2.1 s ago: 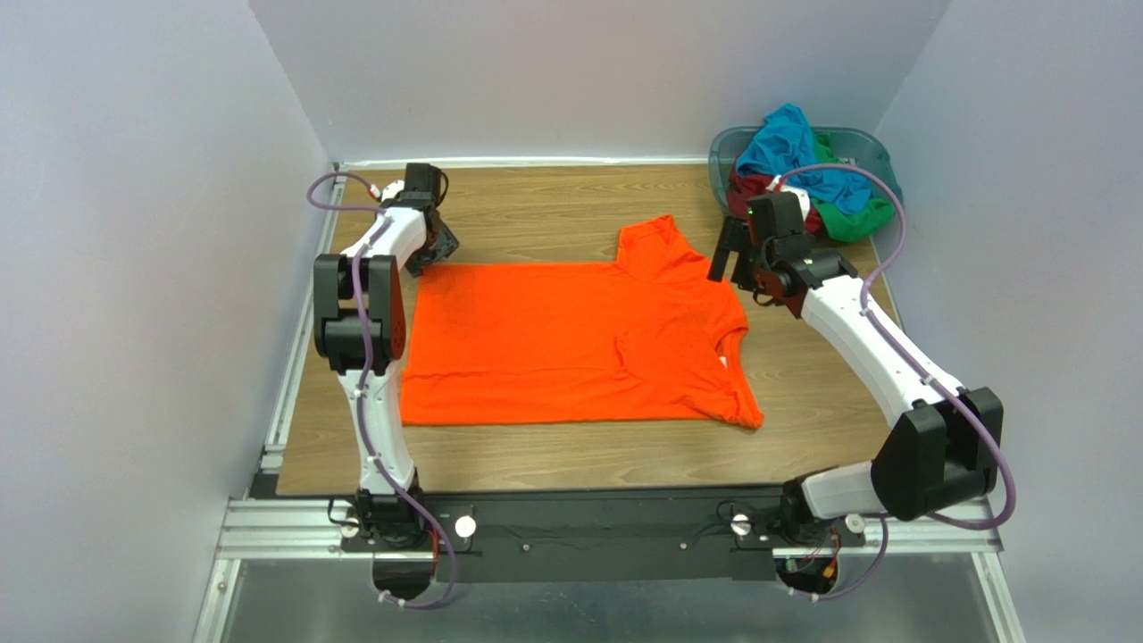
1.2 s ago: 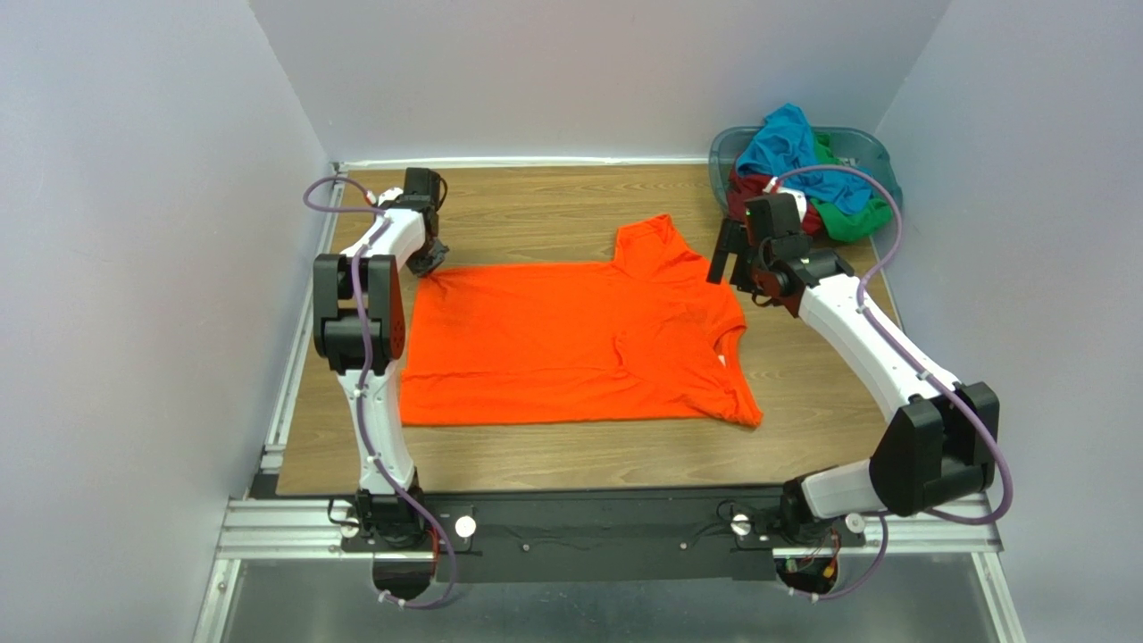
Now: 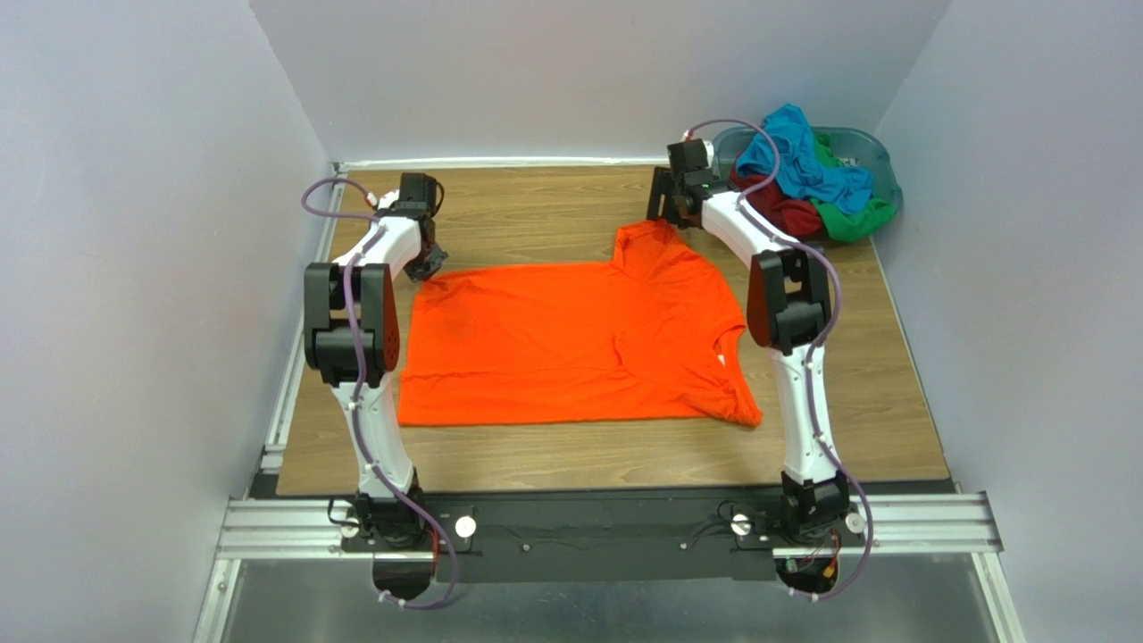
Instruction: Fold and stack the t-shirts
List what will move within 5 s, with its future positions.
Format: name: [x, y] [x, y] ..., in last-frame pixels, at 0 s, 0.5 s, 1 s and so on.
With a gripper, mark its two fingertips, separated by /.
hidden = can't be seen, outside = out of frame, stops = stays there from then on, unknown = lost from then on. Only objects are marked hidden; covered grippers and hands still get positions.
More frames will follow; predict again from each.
orange t-shirt: [580, 336] [580, 336] [580, 336] [580, 336] [578, 346] [577, 357] [577, 364] stops
left gripper: [420, 280]/[443, 261] [420, 280]/[443, 261] [419, 280]/[439, 262] [418, 279]/[436, 263] [420, 295]/[435, 279] [423, 308]/[434, 295] [423, 322]/[434, 310] [421, 328]/[435, 311] [412, 335]/[442, 304] [409, 325]/[447, 286] [425, 338]/[468, 299]
right gripper: [652, 220]/[675, 227] [655, 225]/[670, 230] [662, 228]/[673, 232] [668, 230]/[677, 234] [688, 274]/[697, 278] [708, 305]/[717, 308] [715, 335]/[724, 339] [701, 373]/[713, 377] [686, 391]/[711, 392] [659, 371]/[702, 370] [646, 375]/[688, 369]

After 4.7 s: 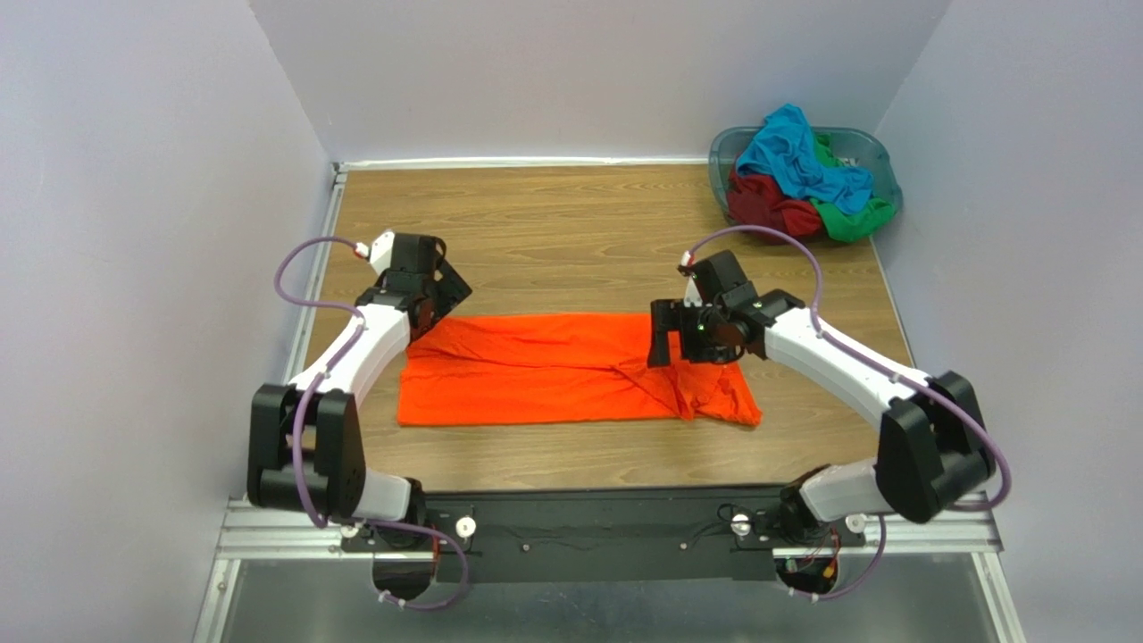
left gripper: [429, 330]/[470, 291] [423, 343]/[467, 304] [418, 354]/[464, 314] [418, 354]/[463, 314] [416, 354]/[462, 314] [414, 354]/[461, 314] [414, 354]/[461, 314] [414, 354]/[461, 314] [414, 354]/[461, 314] [414, 354]/[460, 315] [424, 344]/[469, 304]
right gripper: [654, 366]/[695, 363] [642, 381]/[683, 373] [629, 395]/[672, 380] [602, 434]/[643, 411] [627, 404]/[665, 392] [654, 382]/[689, 380] [678, 390]/[704, 393] [693, 388]/[707, 391] [703, 367]/[712, 370] [703, 355]/[720, 360] [681, 357]/[719, 363]

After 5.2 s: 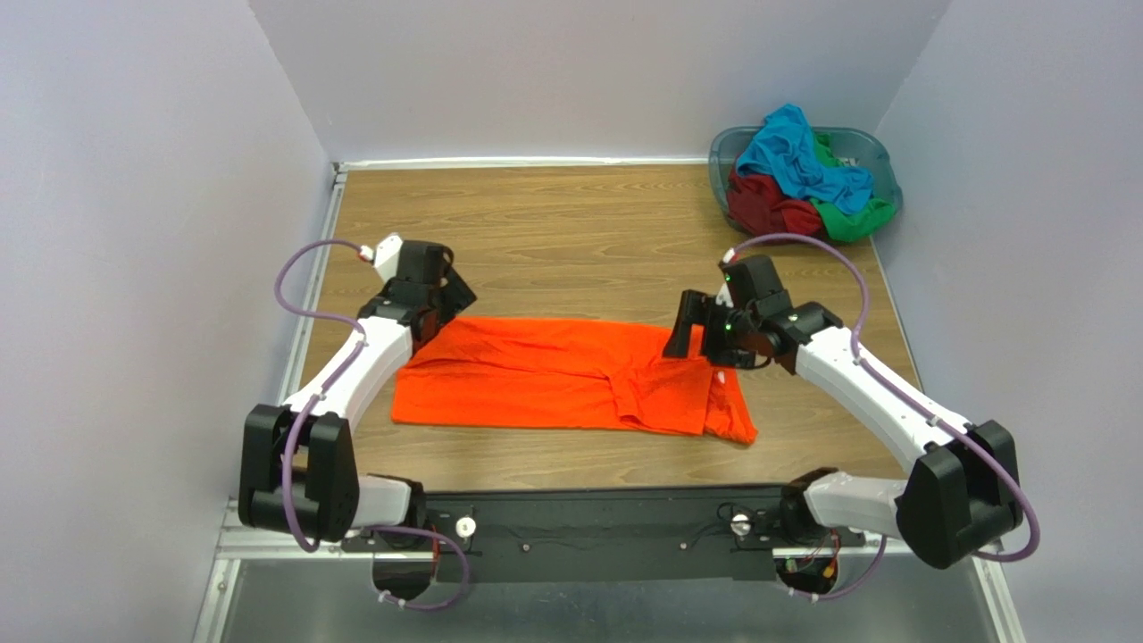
orange t-shirt: [575, 375] [576, 365] [577, 339] stops
left gripper: [430, 338]/[475, 296] [450, 352]/[499, 319] [461, 365]/[510, 334] [487, 399]/[537, 362] [517, 434]/[567, 400] [532, 444]/[586, 408] [547, 424]/[604, 387] [503, 451]/[560, 415] [484, 475]/[543, 433] stops
right gripper: [668, 357]/[716, 364] [652, 360]/[701, 370] [644, 300]/[690, 307] [623, 246]/[666, 253] [594, 229]/[635, 236] [566, 218]/[609, 226] [568, 216]/[609, 224] [582, 205]/[625, 210] [584, 318]/[627, 313] [580, 408]/[623, 398] [587, 430]/[631, 423]

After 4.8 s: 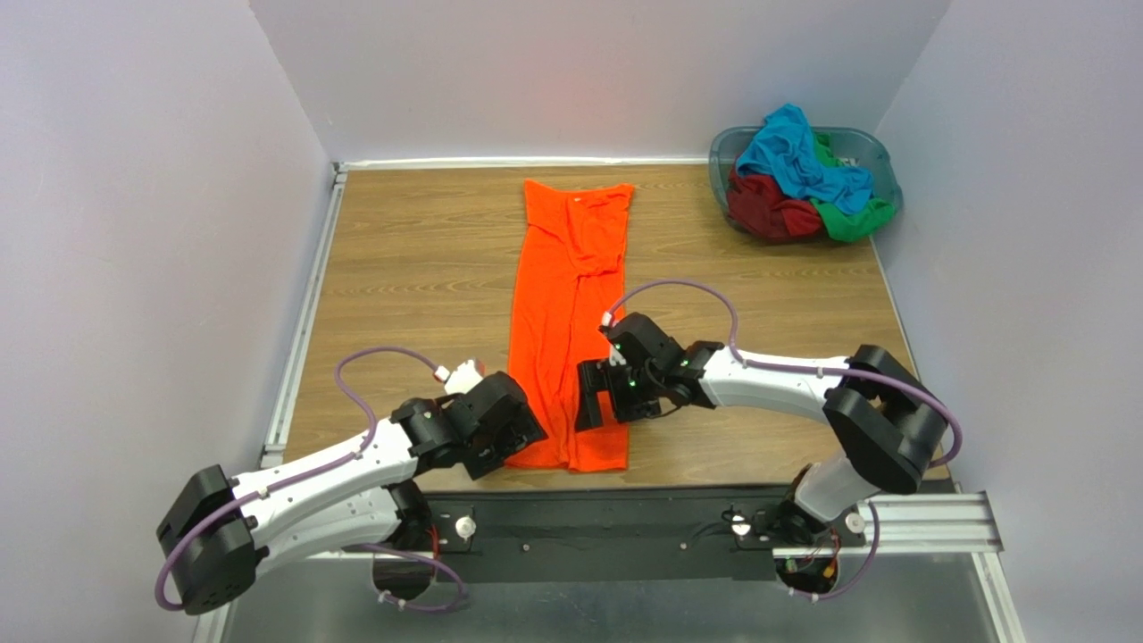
orange t-shirt: [571, 330] [578, 333] [580, 334] [580, 334] [580, 334] [580, 334] [580, 332] [579, 315] [579, 296] [579, 285] [579, 281]
left gripper: [482, 477]/[545, 436] [485, 474]/[550, 438] [501, 477]/[541, 455] [514, 480]/[533, 469] [518, 481]/[533, 472] [521, 481]/[536, 473] [530, 471]/[543, 464] [537, 415]/[548, 408] [536, 351]/[545, 344] [528, 312]/[536, 305] [527, 291]/[535, 284]
right gripper: [582, 430]/[627, 422] [594, 430]/[637, 424] [599, 426]/[643, 421] [612, 437]/[657, 429] [632, 463]/[666, 455] [646, 480]/[662, 474] [641, 466]/[650, 462] [630, 422]/[639, 423] [629, 367]/[637, 371] [628, 327]/[636, 331] [627, 306]/[636, 309]

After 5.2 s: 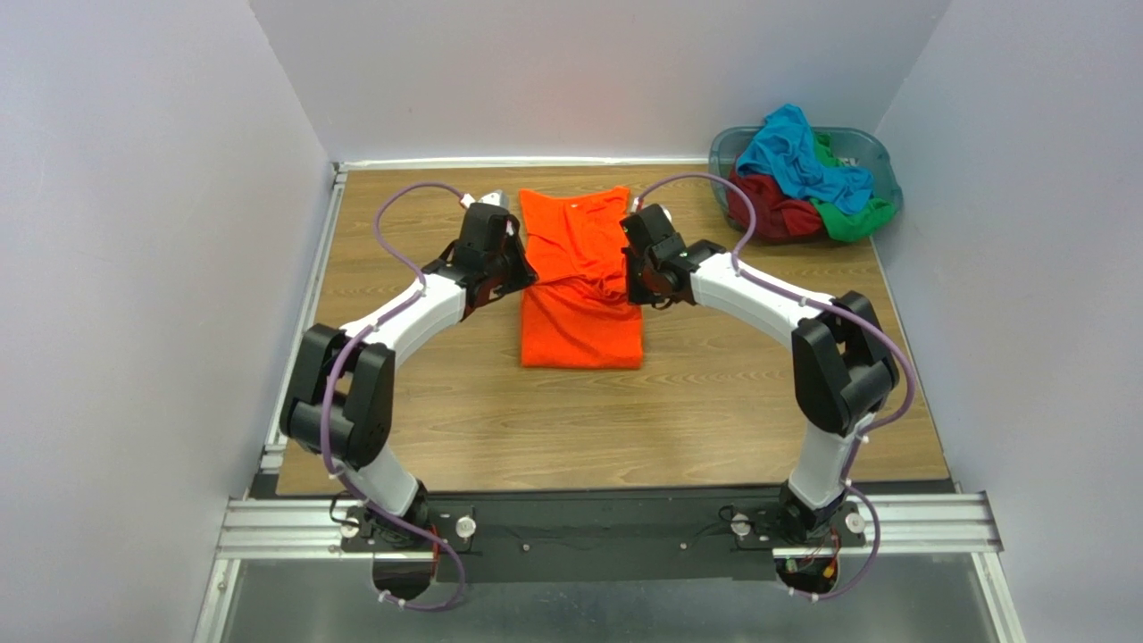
left gripper: [529, 286]/[538, 279] [527, 288]/[534, 280] [520, 287]/[533, 278] [504, 298]/[538, 280] [491, 352]/[526, 332] [501, 364]/[530, 349] [507, 361]/[538, 345] [507, 361]/[538, 345] [509, 364]/[541, 348] [507, 372]/[543, 356] [517, 372]/[536, 363]
right gripper: [629, 300]/[638, 304] [627, 296]/[636, 300] [619, 295]/[633, 297] [606, 303]/[639, 299] [623, 340]/[660, 339] [630, 367]/[660, 367] [630, 372]/[650, 370] stops

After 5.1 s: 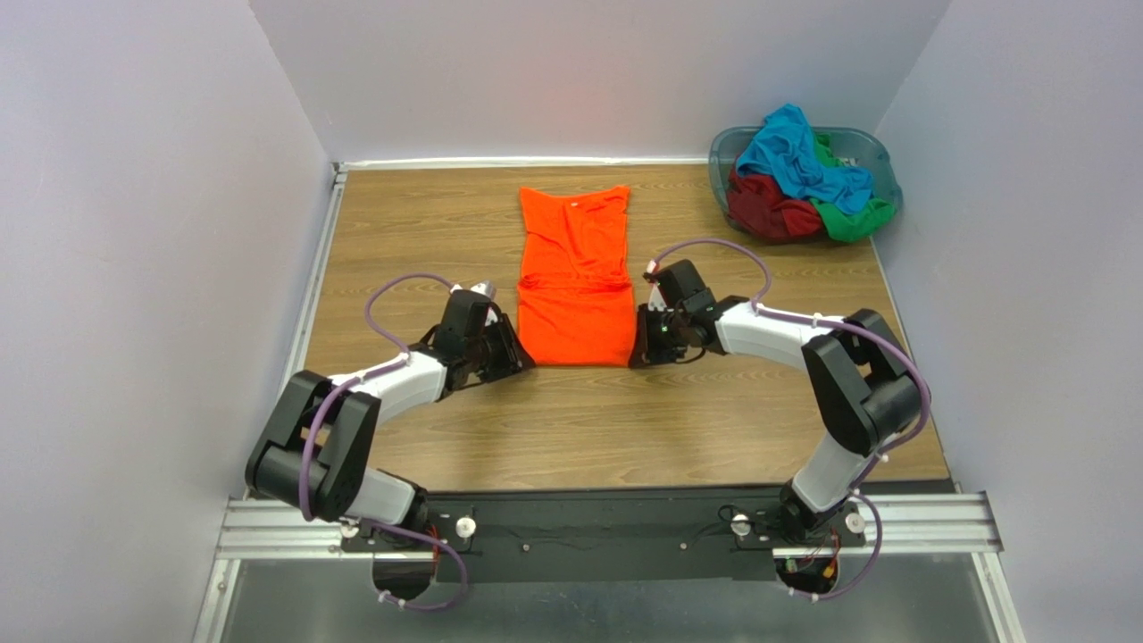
orange t-shirt: [577, 279] [573, 285] [562, 303] [554, 316] [554, 318] [556, 327] [561, 324] [560, 307] [555, 299] [553, 290] [552, 282]
left gripper: [520, 372]/[534, 364] [521, 374]/[530, 368] [515, 384]/[524, 377] [507, 394]/[516, 386] [505, 395]/[514, 388] [503, 391]/[511, 384] [498, 367]/[507, 359] [497, 315]/[504, 306] [498, 270]/[505, 261] [506, 247]/[513, 239] [511, 234]/[518, 227]
right gripper: [632, 366]/[645, 364] [635, 373]/[646, 371] [629, 393]/[644, 390] [613, 419]/[630, 413] [601, 419]/[616, 414] [605, 415]/[614, 412] [605, 389]/[614, 388] [613, 326]/[622, 328] [622, 289]/[630, 290] [622, 270]/[631, 270] [620, 255]/[629, 257]

